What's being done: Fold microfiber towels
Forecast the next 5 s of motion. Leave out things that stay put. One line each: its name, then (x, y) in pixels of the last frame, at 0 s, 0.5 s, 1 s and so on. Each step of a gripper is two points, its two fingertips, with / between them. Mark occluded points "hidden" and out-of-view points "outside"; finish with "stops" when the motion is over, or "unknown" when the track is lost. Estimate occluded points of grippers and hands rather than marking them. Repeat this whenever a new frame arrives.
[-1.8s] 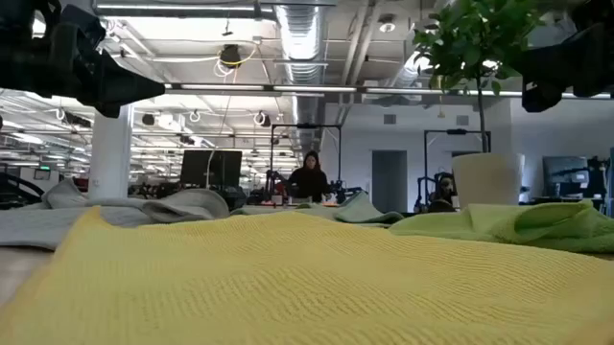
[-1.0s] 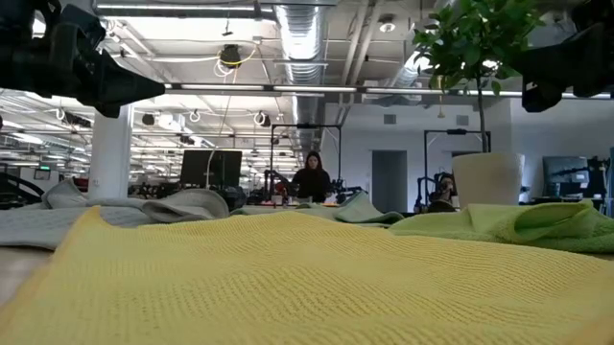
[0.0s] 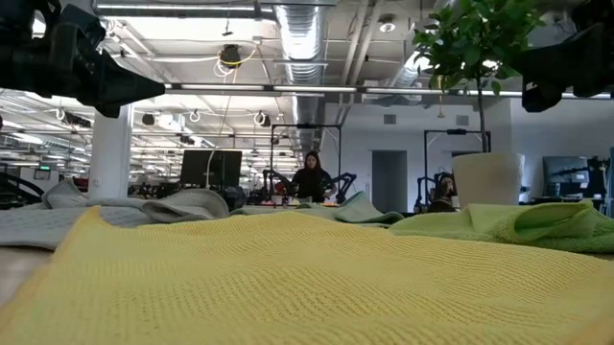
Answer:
robot's left gripper: (165, 92)/(165, 92) (165, 92)/(165, 92) (163, 45)/(163, 45) (156, 4)/(156, 4) (190, 32)/(190, 32) (172, 93)/(172, 93) (141, 116)/(141, 116) (144, 119)/(144, 119) (137, 123)/(137, 123) (117, 128)/(129, 127) (84, 150)/(99, 154)
robot's right gripper: (514, 58)/(510, 61) (514, 58)/(510, 61) (514, 58)/(510, 61) (514, 58)/(510, 61) (514, 58)/(510, 61) (514, 58)/(510, 61) (514, 58)/(510, 60) (514, 22)/(514, 22) (504, 35)/(504, 36) (494, 27)/(494, 27) (485, 37)/(485, 37)

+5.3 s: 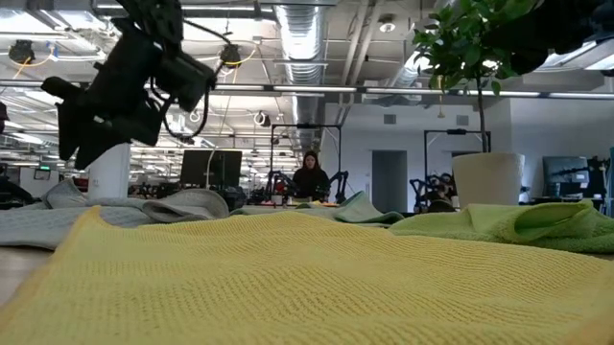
gray microfiber towel: (101, 215) (101, 215) (101, 215) (101, 215) (108, 209) (139, 193) (171, 181) (189, 176) (191, 175) (193, 175) (207, 169)
robot's left gripper: (60, 159)/(73, 169) (60, 169)/(70, 180) (54, 178)/(64, 189) (59, 187)/(60, 188) (144, 159)/(144, 159) (207, 106)/(207, 106) (226, 74)/(226, 74) (236, 60)/(236, 60) (237, 55)/(237, 55) (239, 54)/(239, 54) (255, 45)/(255, 45)
robot's right gripper: (485, 38)/(484, 39) (485, 39)/(484, 40) (485, 40)/(484, 41) (485, 40)/(484, 41) (485, 37)/(481, 40) (436, 75)/(433, 80) (378, 91)/(377, 95) (308, 110)/(311, 111) (268, 133)/(274, 132) (264, 132)/(270, 131) (268, 143)/(273, 142)

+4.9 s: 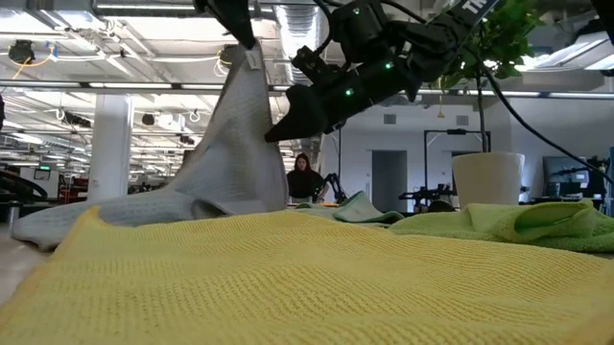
gray microfiber towel: (202, 172) (224, 159) (226, 156) (235, 155) (243, 155) (249, 153) (257, 145) (266, 136) (279, 123) (291, 109) (298, 101)
yellow microfiber towel: (307, 283) (307, 283) (307, 283) (307, 283) (307, 283) (312, 283) (325, 283) (336, 283) stops
robot's left gripper: (252, 49)/(252, 49) (262, 22)/(262, 22) (255, 19)/(255, 19) (253, 19)/(253, 19) (252, 17)/(252, 17) (252, 17)/(252, 17) (234, 26)/(234, 26) (225, 28)/(225, 28) (223, 8)/(223, 8) outside outside
robot's right gripper: (267, 140)/(272, 138) (276, 161)/(279, 160) (278, 170)/(282, 171) (290, 185)/(296, 187) (301, 195)/(306, 197) (317, 208)/(322, 210) (333, 184)/(333, 184) (369, 80)/(369, 80) (387, 47)/(387, 47) (397, 16)/(397, 16) outside

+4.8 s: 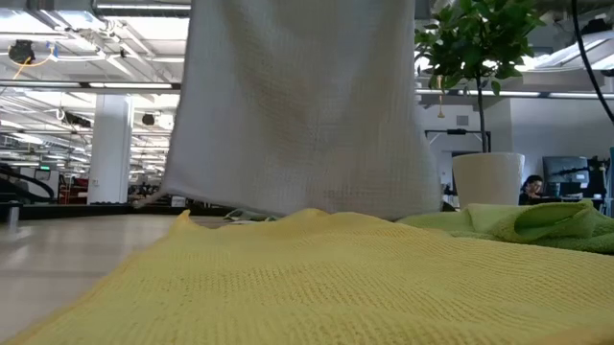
gray microfiber towel: (298, 101) (296, 102) (295, 104) (293, 105) (272, 141) (260, 163) (255, 174) (255, 183) (254, 191) (256, 205) (261, 223)
robot's left gripper: outside outside outside outside outside (154, 32)/(154, 32) (127, 71)/(127, 71) (98, 102)/(98, 102) (94, 119)/(94, 119) (106, 121)/(104, 116) (87, 151)/(96, 145)
robot's right gripper: outside outside outside outside (390, 40)/(390, 40) (368, 86)/(368, 86) (387, 114)/(387, 114) (420, 144)/(420, 144) (428, 148)/(426, 148) (431, 149)/(423, 147) (430, 151)/(415, 147)

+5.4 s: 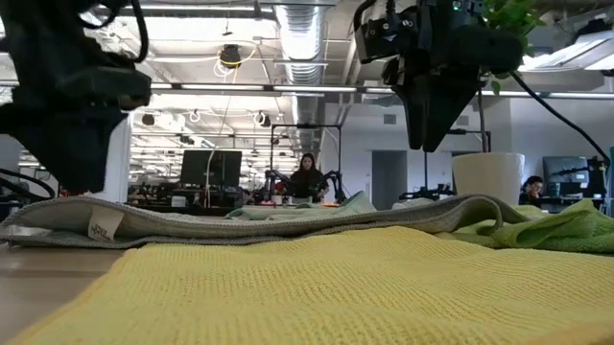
gray microfiber towel: (261, 223) (261, 223) (261, 223) (261, 223) (261, 223) (259, 218) (291, 206) (339, 198) (383, 195) (393, 195) (397, 209)
robot's left gripper: (80, 196)/(96, 194) (87, 220)/(103, 218) (89, 220)/(106, 217) (90, 222)/(108, 219) (89, 238)/(103, 238) (130, 217)/(130, 217) (242, 161)/(242, 161) (334, 155)/(334, 155) (394, 136)/(394, 136) (396, 134)/(396, 134) (388, 136)/(399, 128)
robot's right gripper: (429, 151)/(415, 147) (429, 151)/(415, 147) (429, 151)/(415, 147) (427, 150)/(414, 147) (427, 150)/(414, 147) (438, 147)/(424, 143) (438, 88)/(429, 89) (448, 75)/(438, 77) stops

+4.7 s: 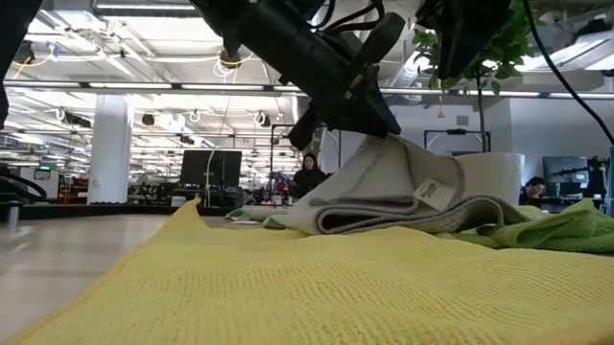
gray microfiber towel: (393, 196) (399, 218) (399, 218) (399, 218) (399, 218) (400, 217) (402, 213) (410, 211) (407, 216) stops
robot's left gripper: (395, 133)/(398, 131) (389, 138)/(405, 126) (328, 150)/(342, 146) (314, 178)/(324, 176) (320, 201)/(326, 204) (326, 202)/(326, 202) (392, 152)/(392, 152) (470, 149)/(470, 149) (489, 194)/(491, 194) (482, 176)/(493, 174) (436, 131)/(445, 127)
robot's right gripper: (453, 76)/(442, 78) (453, 76)/(442, 78) (453, 68)/(438, 70) (451, 73)/(435, 75) (452, 73)/(436, 75) (452, 73)/(436, 76) (453, 73)/(439, 74) (451, 54)/(439, 55) (453, 44)/(441, 46) (454, 45)/(442, 47) (477, 39)/(460, 41)

